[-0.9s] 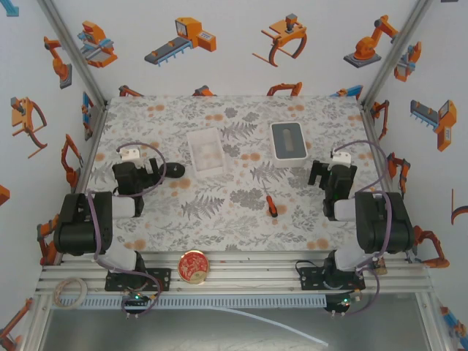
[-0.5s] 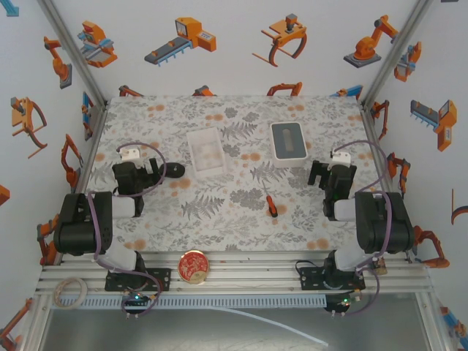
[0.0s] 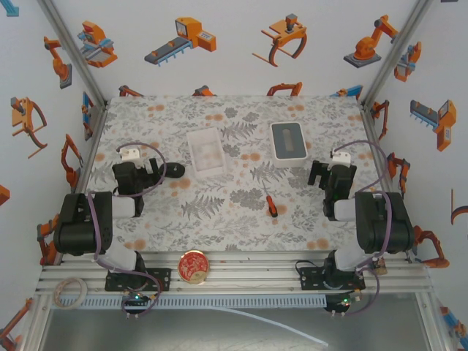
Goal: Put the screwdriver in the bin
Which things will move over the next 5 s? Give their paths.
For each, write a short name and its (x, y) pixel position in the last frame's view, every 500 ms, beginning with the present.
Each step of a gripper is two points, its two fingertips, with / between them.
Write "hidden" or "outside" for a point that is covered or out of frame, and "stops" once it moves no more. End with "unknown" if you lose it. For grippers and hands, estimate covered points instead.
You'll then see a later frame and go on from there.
orange-handled screwdriver: (271, 202) (271, 202) (271, 202) (271, 202) (271, 202) (271, 202) (269, 201) (260, 193) (240, 174) (219, 156) (212, 153)
left gripper: (116, 166)/(153, 159) (116, 165)/(153, 159) (112, 149)/(149, 145) (112, 145)/(149, 143) (114, 148)/(151, 148) (115, 149)/(152, 148) (117, 150)/(154, 150) (119, 150)/(156, 151) (120, 151)/(157, 153) stops
right gripper: (311, 184)/(347, 189) (312, 184)/(347, 189) (298, 175)/(335, 182) (275, 200)/(308, 199) (264, 209)/(290, 204) (265, 211)/(283, 207) (266, 210)/(278, 207) (259, 202)/(267, 200) (240, 184)/(247, 181) (220, 167)/(228, 163) (213, 163)/(220, 159)

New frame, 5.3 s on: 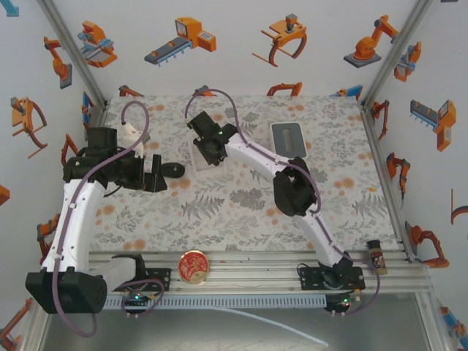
left gripper: (121, 151)/(157, 155) (121, 151)/(157, 155) (121, 151)/(157, 155) (121, 151)/(157, 155) (120, 153)/(157, 156) (119, 161)/(156, 160) (117, 169)/(154, 164) (116, 172)/(153, 165) (114, 170)/(151, 162) stops
right gripper: (210, 163)/(217, 159) (210, 165)/(217, 159) (209, 165)/(218, 159) (208, 166)/(219, 158) (215, 168)/(230, 161) (253, 179)/(277, 179) (291, 189)/(325, 198) (315, 195)/(354, 207) (315, 191)/(352, 200) (312, 185)/(349, 192) (312, 182)/(347, 189)

